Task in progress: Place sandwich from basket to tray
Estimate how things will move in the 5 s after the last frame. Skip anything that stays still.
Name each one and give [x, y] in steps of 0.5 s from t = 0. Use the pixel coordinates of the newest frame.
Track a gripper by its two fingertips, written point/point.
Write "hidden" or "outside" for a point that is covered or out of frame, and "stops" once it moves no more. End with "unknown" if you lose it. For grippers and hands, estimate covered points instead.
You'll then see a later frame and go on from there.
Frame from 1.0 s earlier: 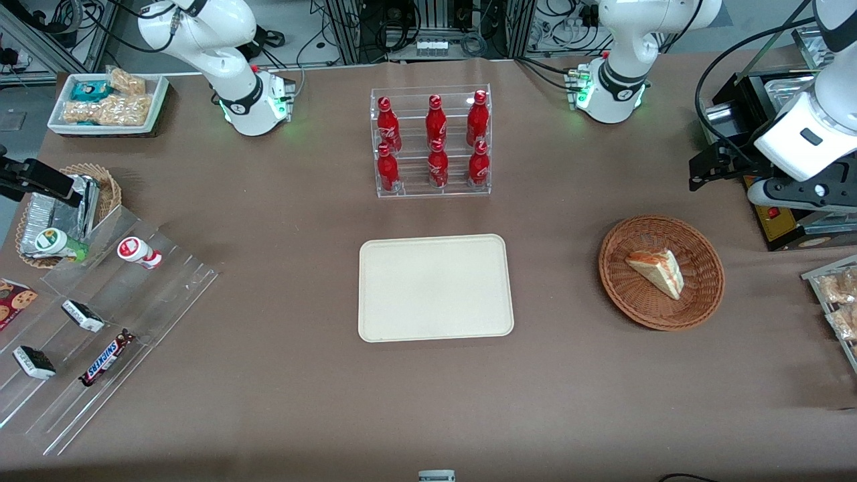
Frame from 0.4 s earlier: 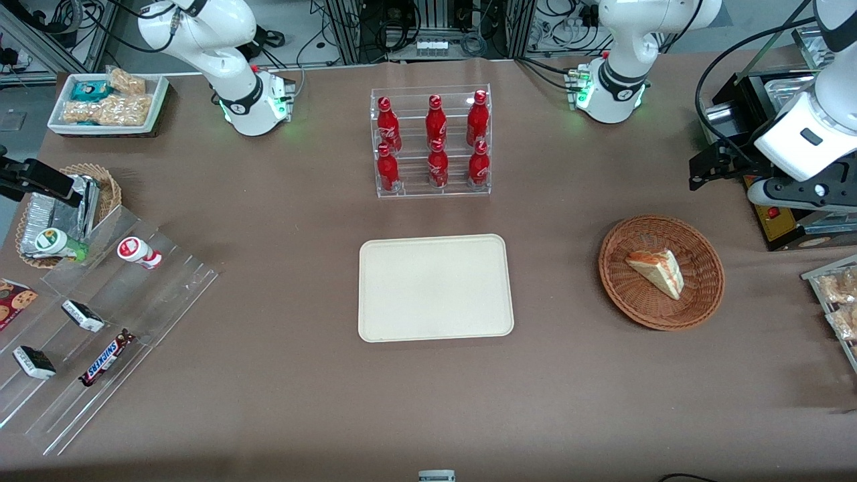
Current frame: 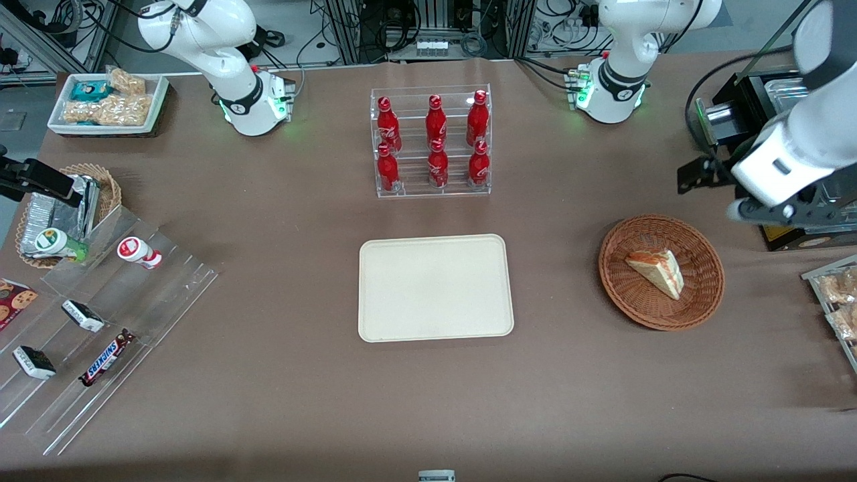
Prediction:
triangular sandwich: [657, 272] [657, 272] [657, 272] [657, 272] [659, 272] [584, 277] [497, 284] [437, 286] [433, 282] stops
gripper: [681, 190]/[734, 194] [678, 236]/[721, 234] [672, 267]/[699, 242] [655, 282]/[669, 251] [657, 269]/[662, 258] [591, 264]/[596, 259] [481, 264]/[487, 262] [433, 265]/[439, 264] [423, 267]/[443, 264] [441, 268]/[481, 256] [503, 282]/[545, 266]

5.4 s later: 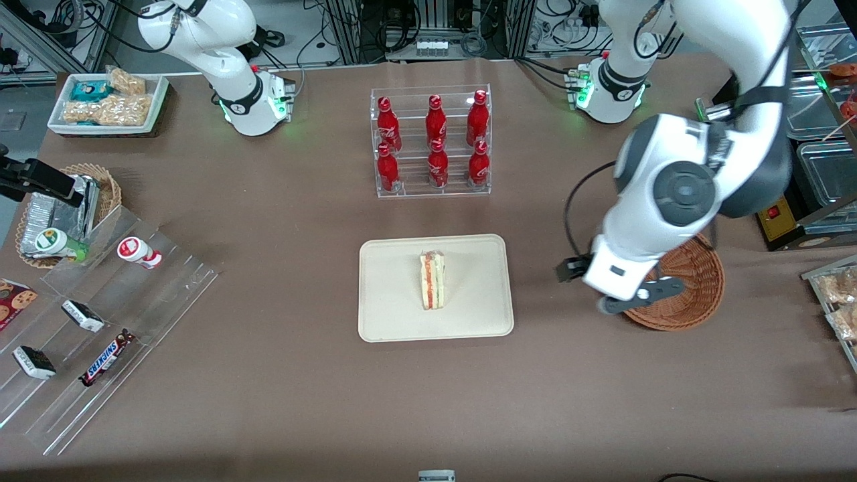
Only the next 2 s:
gripper: [569, 278]/[613, 264] [643, 248]/[690, 240] [691, 204]/[743, 209] [701, 190]/[756, 202] [702, 189]/[758, 201]

